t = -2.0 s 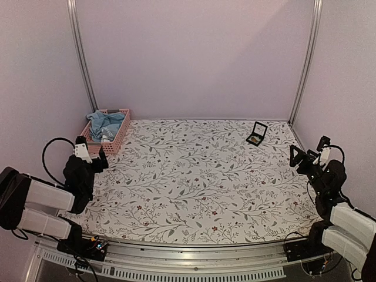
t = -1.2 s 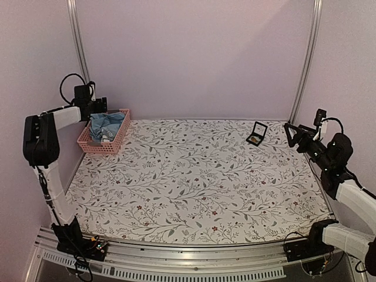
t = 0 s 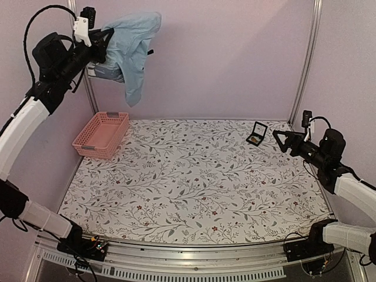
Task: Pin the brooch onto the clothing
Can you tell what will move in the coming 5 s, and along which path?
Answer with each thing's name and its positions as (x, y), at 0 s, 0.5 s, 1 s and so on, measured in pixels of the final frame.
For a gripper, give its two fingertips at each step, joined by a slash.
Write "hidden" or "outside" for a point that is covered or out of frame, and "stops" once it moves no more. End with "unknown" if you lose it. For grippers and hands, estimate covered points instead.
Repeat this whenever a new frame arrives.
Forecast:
light blue printed T-shirt: (127, 52) (183, 146) (206, 159) (209, 155) (209, 155) (213, 157) (221, 160) (225, 159) (227, 159) (221, 130) (210, 140)
robot's left gripper: (111, 31)/(113, 32) (192, 127)/(192, 127) (207, 123)/(216, 126) (146, 102)/(164, 105) (138, 121)/(157, 125) (130, 113)/(150, 118) (159, 125)/(175, 140) (192, 173)/(197, 186) (200, 169)/(202, 171) (181, 117)/(181, 117) (170, 116)/(171, 116)
robot's right gripper: (274, 133)/(285, 133) (255, 129)/(266, 128) (229, 145)/(242, 141) (176, 176)/(184, 170) (188, 183)/(190, 181) (179, 155)/(179, 155) (250, 136)/(250, 136) (265, 138)/(265, 138) (265, 137)/(265, 137) (270, 89)/(270, 89) (271, 85)/(271, 85)

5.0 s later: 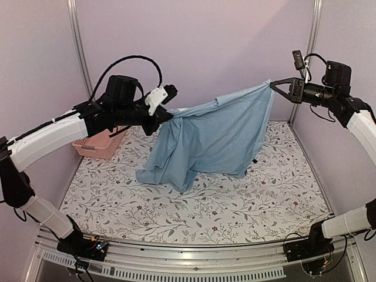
light blue printed T-shirt: (210, 140) (214, 162) (214, 163) (213, 163) (206, 143) (193, 109) (193, 112) (188, 166) (188, 177) (188, 177) (189, 174)
robot's left gripper: (170, 116)/(171, 116) (146, 140)/(154, 145) (171, 160)/(175, 165) (166, 162)/(170, 166) (157, 154)/(157, 154) (133, 63)/(133, 63) (118, 77)/(118, 77) (121, 151)/(121, 151) (118, 162)/(118, 162) stops
robot's right gripper: (271, 85)/(271, 85) (257, 123)/(257, 123) (258, 129)/(258, 129) (259, 133)/(259, 133) (260, 131)/(260, 131) (258, 47)/(258, 47) (251, 81)/(251, 81) (228, 211)/(229, 211) (236, 218)/(246, 215) (235, 214)/(246, 213) (237, 211)/(238, 211)

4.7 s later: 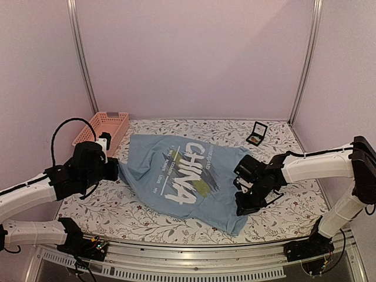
light blue printed T-shirt: (188, 177) (190, 172) (190, 134) (192, 76) (194, 121) (187, 154) (188, 165) (186, 169) (185, 173) stops
robot's left gripper: (117, 162)/(117, 162) (116, 165)/(116, 165) (125, 95)/(125, 95) (116, 30)/(116, 30) (125, 106)/(125, 106) (132, 165)/(132, 165) (110, 176)/(110, 176) (104, 183)/(114, 197) (120, 169)/(130, 178) (122, 178)/(132, 186) (122, 179)/(132, 187)
robot's right gripper: (238, 214)/(241, 214) (244, 206)/(245, 206) (241, 91)/(241, 91) (283, 0)/(283, 0) (257, 109)/(257, 108) (238, 198)/(238, 198) (260, 208)/(260, 208) (261, 223)/(272, 222) (231, 200)/(239, 198) (229, 210)/(232, 209) (217, 231)/(219, 230)

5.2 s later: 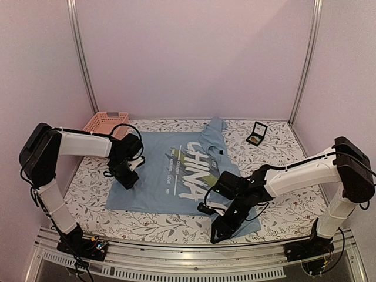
robot's left gripper: (121, 179)/(131, 187) (123, 174)/(133, 182) (125, 174)/(135, 181) (123, 176)/(133, 184) (118, 179)/(127, 188) (115, 180)/(125, 189) (116, 181)/(125, 189) (116, 181)/(125, 190) (116, 180)/(126, 189) (131, 142)/(141, 148) (133, 153)/(142, 158)
robot's right gripper: (212, 243)/(218, 238) (233, 188)/(237, 187) (249, 218)/(249, 218) (260, 243)/(260, 243) (241, 165)/(247, 166) (229, 173)/(235, 173) (241, 170)/(241, 170) (259, 177)/(260, 177) (265, 175)/(271, 176) (227, 136)/(235, 134) (225, 154)/(228, 153)

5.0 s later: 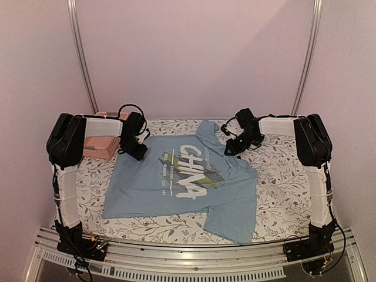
light blue printed T-shirt: (184, 179) (184, 179) (185, 179) (187, 178) (188, 179) (188, 184) (187, 188) stops
robot's left gripper: (132, 153)/(142, 158) (132, 153)/(142, 158) (132, 153)/(142, 158) (131, 152)/(140, 158) (130, 152)/(140, 158) (127, 161)/(137, 167) (125, 174)/(135, 182) (121, 159)/(133, 166) (121, 163)/(132, 169) stops
robot's right gripper: (225, 154)/(228, 153) (223, 148)/(229, 146) (224, 148)/(228, 146) (243, 147)/(243, 147) (248, 149)/(248, 149) (254, 168)/(255, 168) (261, 174)/(267, 174) (210, 130)/(216, 129) (200, 146)/(206, 145) (205, 146)/(205, 146) (214, 127)/(214, 127)

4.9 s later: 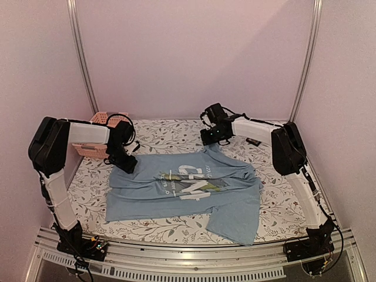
robot's left gripper: (121, 166)/(132, 172) (121, 165)/(133, 171) (122, 165)/(133, 171) (124, 165)/(135, 171) (137, 153)/(147, 161) (147, 203)/(158, 215) (130, 216)/(141, 228) (136, 223)/(136, 223) (138, 214)/(145, 222) (141, 211)/(152, 224) (144, 222)/(144, 222)
robot's right gripper: (207, 139)/(207, 139) (235, 124)/(235, 124) (236, 142)/(236, 142) (240, 154)/(246, 153) (236, 159)/(239, 158) (226, 226)/(231, 222) (227, 238)/(235, 233) (234, 238)/(234, 238) (234, 236)/(237, 234) (217, 239)/(228, 228) (225, 238)/(225, 238)

